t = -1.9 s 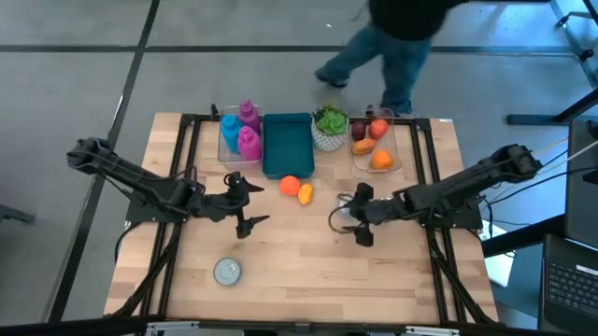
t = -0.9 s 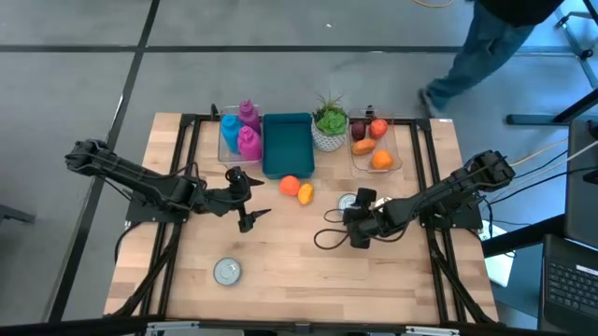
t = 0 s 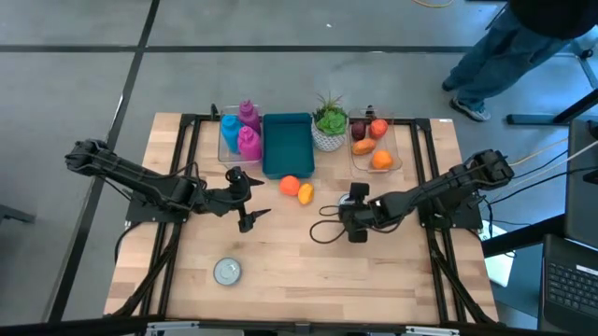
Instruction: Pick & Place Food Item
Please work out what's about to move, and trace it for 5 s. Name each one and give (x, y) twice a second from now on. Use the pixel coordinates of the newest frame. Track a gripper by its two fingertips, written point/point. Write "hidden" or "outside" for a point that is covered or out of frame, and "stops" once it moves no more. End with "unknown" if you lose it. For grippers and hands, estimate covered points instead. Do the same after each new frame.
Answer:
silver tin can: (347, 203) (347, 203) (347, 203) (347, 203) (347, 203) (347, 202) (344, 199) (342, 199) (342, 197) (337, 189) (331, 184)
robot's left gripper: (265, 186)/(270, 211) (265, 186)/(270, 211) (264, 186)/(268, 212) (263, 187)/(268, 212) (263, 187)/(268, 212) (263, 187)/(268, 212) (263, 187)/(268, 212) (262, 185)/(269, 209) (262, 185)/(269, 209) (264, 176)/(274, 193) (278, 167)/(285, 176)
robot's right gripper: (345, 220)/(346, 201) (332, 223)/(332, 204) (341, 226)/(343, 206) (345, 224)/(346, 205) (346, 221)/(347, 205) (347, 215)/(347, 208) (346, 211)/(346, 211) (343, 210)/(343, 210) (346, 210)/(346, 210) (340, 202)/(340, 202) (333, 193)/(333, 193)

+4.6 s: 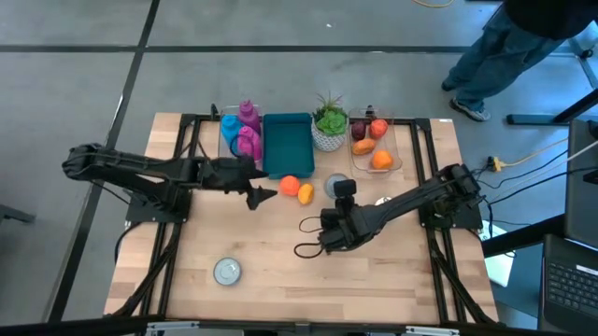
silver tin can: (336, 187) (329, 184) (322, 181) (321, 181) (321, 180) (322, 180) (322, 177) (319, 167) (309, 139) (298, 121) (292, 126)
robot's left gripper: (268, 175)/(277, 192) (283, 168)/(289, 176) (301, 173)/(305, 177) (314, 175)/(317, 181) (314, 177)/(317, 182) (315, 177)/(316, 180) (315, 178)/(316, 180) (313, 167)/(313, 170) (302, 135)/(303, 137) (287, 113)/(291, 117) (287, 125)/(290, 129)
robot's right gripper: (339, 199)/(339, 199) (330, 193)/(330, 193) (327, 193)/(327, 193) (325, 193)/(325, 193) (325, 192)/(325, 192) (326, 192)/(326, 192) (325, 194)/(325, 192) (326, 200)/(326, 184) (352, 186)/(361, 167) (359, 189)/(369, 172) (358, 187)/(368, 171)

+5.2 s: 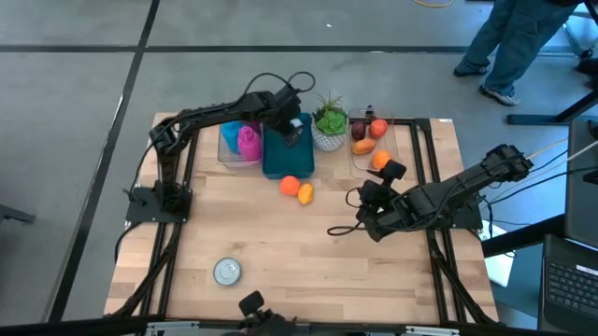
silver tin can: (292, 128) (293, 133) (293, 136) (294, 139) (294, 140) (292, 139) (290, 138) (288, 133) stops
robot's left gripper: (287, 126)/(291, 131) (290, 132)/(293, 137) (289, 134)/(291, 140) (292, 139)/(294, 144) (292, 139)/(294, 145) (291, 136)/(294, 145) (290, 116)/(294, 130) (296, 107)/(302, 122) (305, 99)/(311, 113) (307, 118)/(309, 133) (306, 144)/(306, 161)
robot's right gripper: (358, 187)/(368, 171) (358, 188)/(368, 171) (358, 187)/(368, 171) (358, 187)/(368, 170) (358, 186)/(368, 170) (359, 188)/(369, 171) (359, 187)/(369, 171) (359, 180)/(370, 164) (358, 179)/(369, 164) (349, 204)/(354, 186) (345, 202)/(350, 184)

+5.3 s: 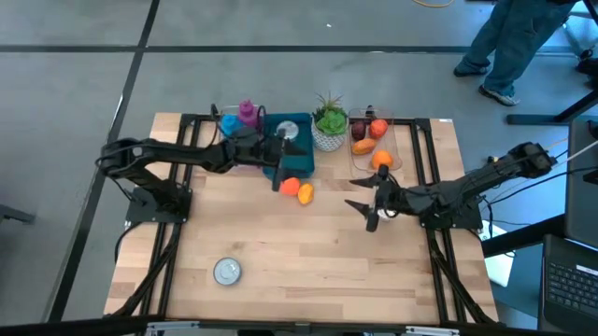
robot's left gripper: (308, 154)/(307, 170) (311, 168)/(309, 184) (311, 174)/(309, 190) (312, 178)/(310, 195) (312, 179)/(310, 195) stops
robot's right gripper: (345, 200)/(349, 182) (354, 208)/(358, 190) (374, 223)/(379, 206) (384, 227)/(390, 211) (384, 224)/(389, 209) (384, 222)/(387, 211) (383, 215)/(383, 215) (382, 223)/(382, 223) (386, 216)/(386, 216) (388, 207)/(388, 207) (379, 213)/(379, 212)

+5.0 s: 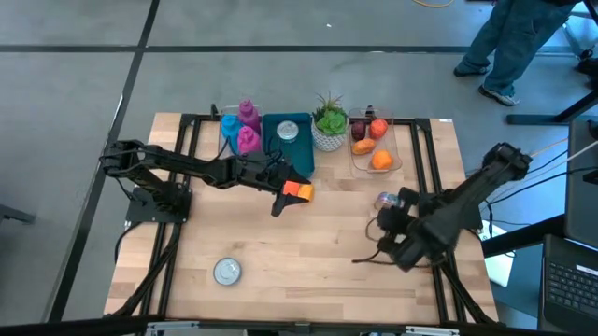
can with pink label: (387, 203) (387, 203) (388, 203) (389, 202) hidden (387, 202) (384, 201) (366, 196) (343, 182) (329, 163) (317, 152)
robot's left gripper: (311, 183)/(309, 199) (311, 183)/(309, 199) (311, 183)/(309, 199) (311, 183)/(309, 199) (311, 183)/(309, 199) (311, 183)/(309, 199) (310, 184)/(308, 200) (306, 177)/(305, 193) (296, 154)/(296, 170) (294, 155)/(293, 170) (293, 142)/(294, 156)
robot's right gripper: (379, 213)/(379, 212) (394, 211)/(402, 198) (395, 207)/(407, 190) (391, 210)/(401, 194) (388, 208)/(397, 193) (387, 210)/(395, 196) (386, 211)/(391, 202) (368, 207)/(371, 196) (348, 189)/(347, 177) (334, 162)/(333, 152) (317, 159)/(315, 149)

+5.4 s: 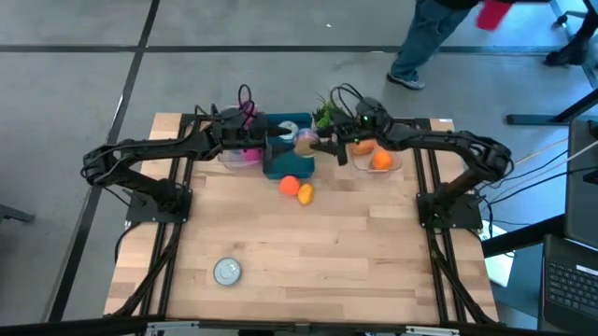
can with pink label: (306, 143) (295, 137) (291, 134) (289, 137) (288, 133) (287, 129) (286, 125) (288, 135) (291, 145) stops
robot's left gripper: (291, 132)/(294, 145) (282, 125)/(286, 138) (279, 122)/(284, 135) (285, 128)/(289, 139) (287, 128)/(289, 136) (285, 126)/(287, 134) (282, 118)/(285, 126) (287, 125)/(288, 133) (290, 138)/(290, 144) stops
robot's right gripper: (310, 147)/(309, 138) (296, 138)/(294, 130) (295, 139)/(293, 131) (292, 144)/(289, 135) (291, 142)/(289, 133) (300, 131)/(297, 113) (313, 139)/(314, 118) (328, 144)/(331, 119) (344, 162)/(346, 141) (345, 168)/(347, 147) (345, 168)/(347, 146)

